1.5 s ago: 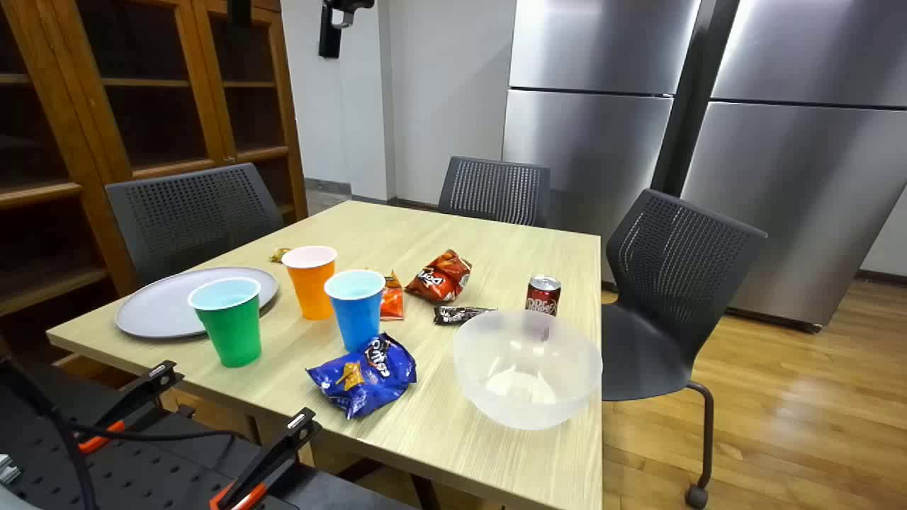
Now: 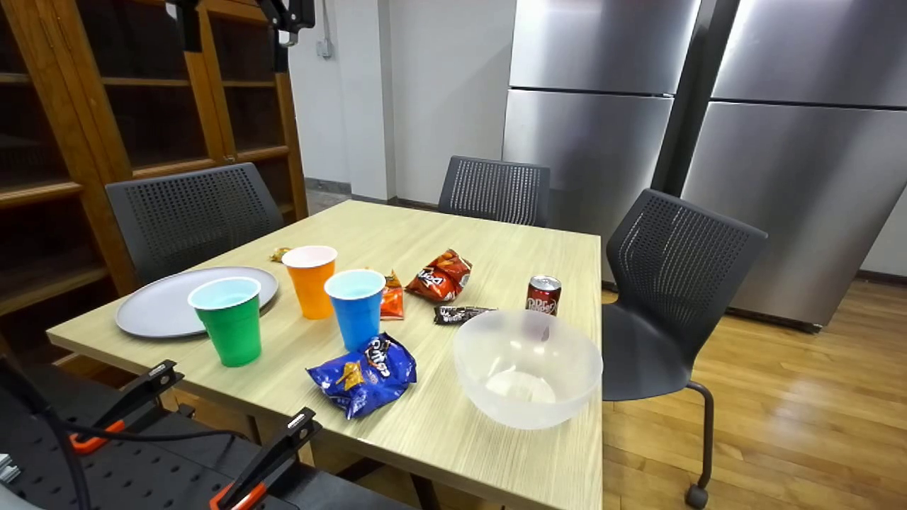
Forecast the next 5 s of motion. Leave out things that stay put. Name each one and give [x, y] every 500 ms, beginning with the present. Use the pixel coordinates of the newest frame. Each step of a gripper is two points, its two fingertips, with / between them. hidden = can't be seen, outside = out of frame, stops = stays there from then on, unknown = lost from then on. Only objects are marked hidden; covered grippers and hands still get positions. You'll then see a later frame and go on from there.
gripper: [281, 71]/[198, 52] [242, 103]/[165, 88] [220, 146]/[150, 133] [199, 184]/[138, 171] [193, 214]/[138, 201] [191, 230]/[139, 217] [193, 234]/[140, 223] [205, 252]/[153, 243] [211, 271]/[161, 262] [216, 288]/[167, 278] [221, 301]/[175, 290]

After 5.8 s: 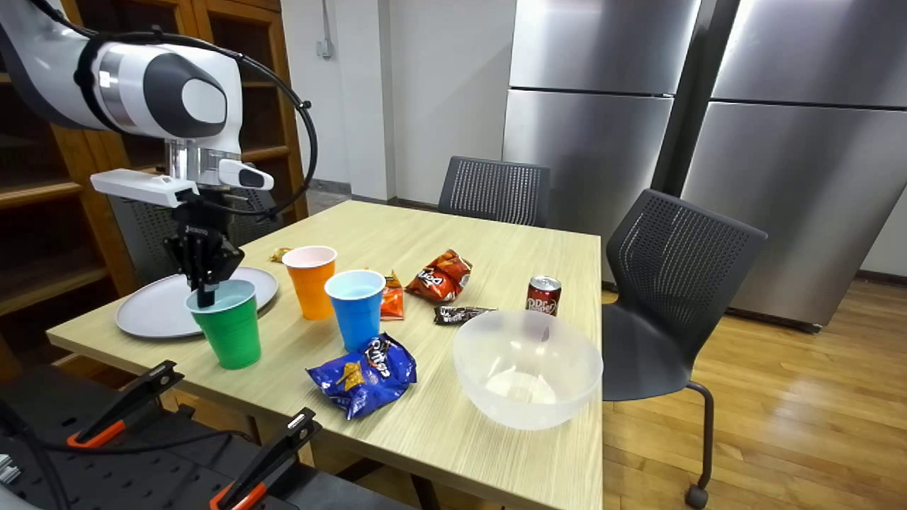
green plastic cup: [228, 323] [227, 314] [225, 303] [226, 281] [213, 263] [203, 255] [194, 255] [180, 255] [180, 260] stops
gripper: [207, 304]/[200, 303] [206, 299]/[203, 299] [204, 284]/[201, 283] [205, 264]/[202, 264] [186, 246]/[183, 246] [180, 241]/[177, 241] [172, 240]/[169, 240] [156, 240]/[153, 240] [159, 246]/[156, 246] [166, 247]/[157, 248] [183, 235]/[145, 238]

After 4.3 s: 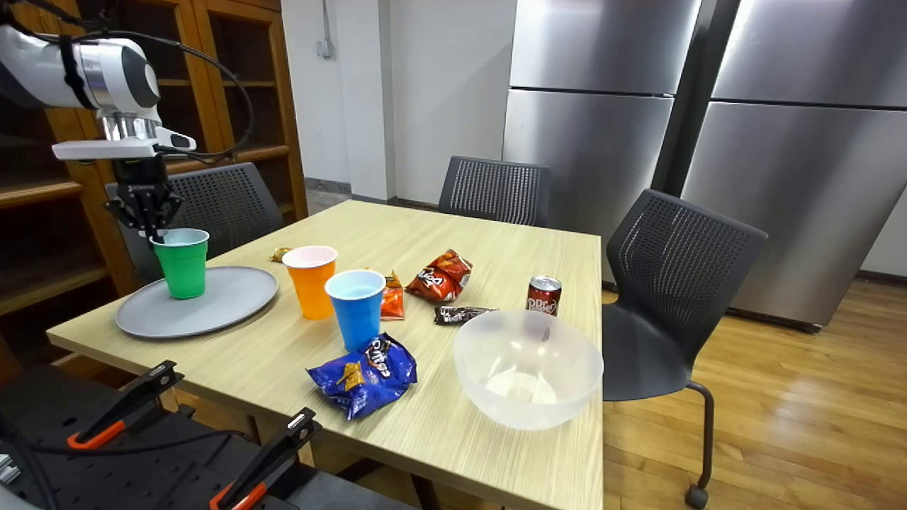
gripper: [161, 248]/[158, 248] [176, 242]/[152, 245] [187, 222]/[136, 226] [191, 200]/[139, 204] [226, 194]/[176, 197] [269, 204]/[220, 205] [284, 213]/[235, 212] [287, 212]/[239, 212] [300, 217]/[255, 216] [311, 232]/[270, 230] [315, 246]/[275, 244]

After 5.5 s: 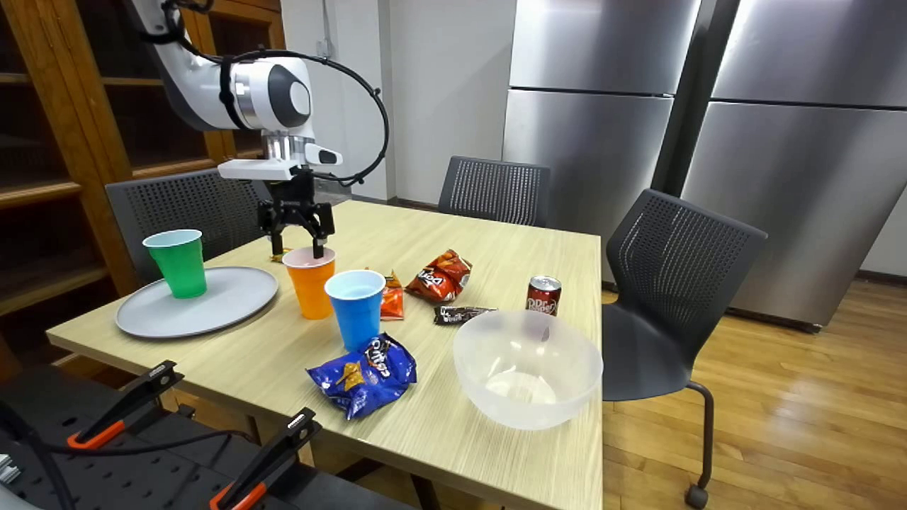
orange plastic cup: [312, 282] [315, 279] [314, 272] [303, 260] [292, 248] [278, 244] [261, 247] [254, 252] [252, 259] stops
gripper: [318, 257]/[279, 254] [310, 262]/[286, 260] [301, 259]/[298, 259] [299, 250]/[297, 250] [282, 231]/[280, 231] [258, 226]/[255, 226] [241, 230]/[239, 230] [236, 236]/[234, 236] [233, 242]/[231, 242] [236, 243]/[226, 242] [243, 229]/[208, 228]

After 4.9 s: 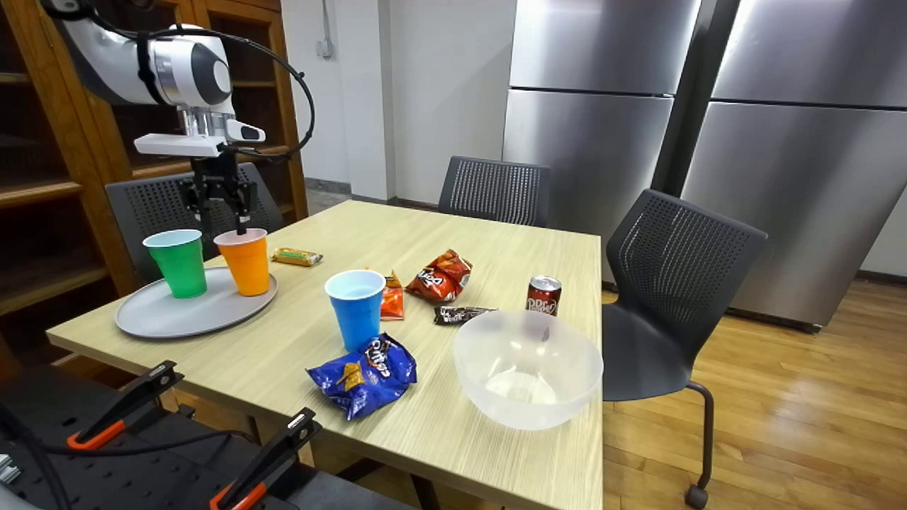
gripper: [242, 232]/[210, 231] [249, 205]/[206, 203] [267, 188]/[225, 184] [296, 184]/[254, 179] [326, 192]/[284, 185] [345, 211]/[301, 203] [352, 227]/[305, 219] [351, 248]/[303, 240] [352, 273]/[301, 265] [354, 281]/[303, 273] [356, 289]/[306, 282]

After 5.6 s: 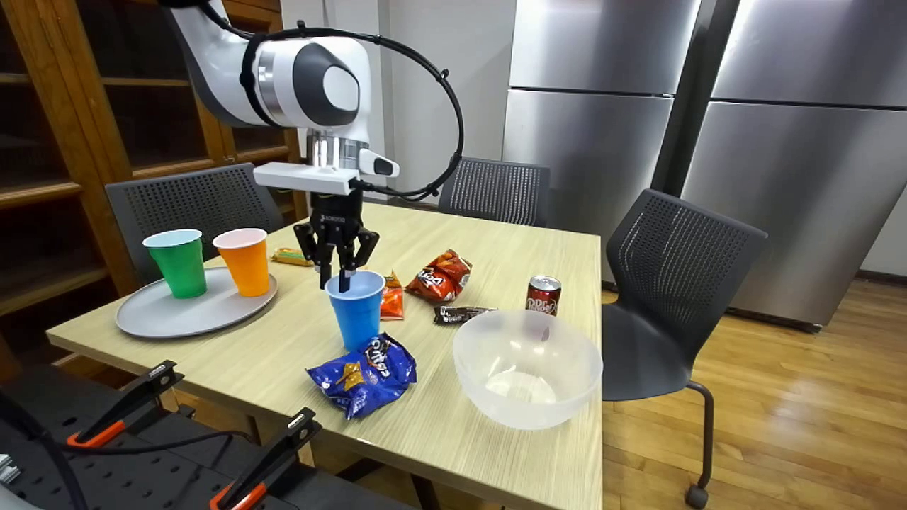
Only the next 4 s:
blue plastic cup: [357, 309] [360, 305] [352, 297] [327, 286] [291, 283] [257, 280] [234, 279] [214, 279] [198, 281]
gripper: [344, 291]/[325, 288] [340, 285]/[337, 284] [336, 279]/[333, 278] [308, 263]/[305, 263] [269, 260]/[267, 260] [233, 259]/[230, 260] [208, 258]/[205, 258] [186, 259]/[183, 260] [172, 262]/[169, 262]

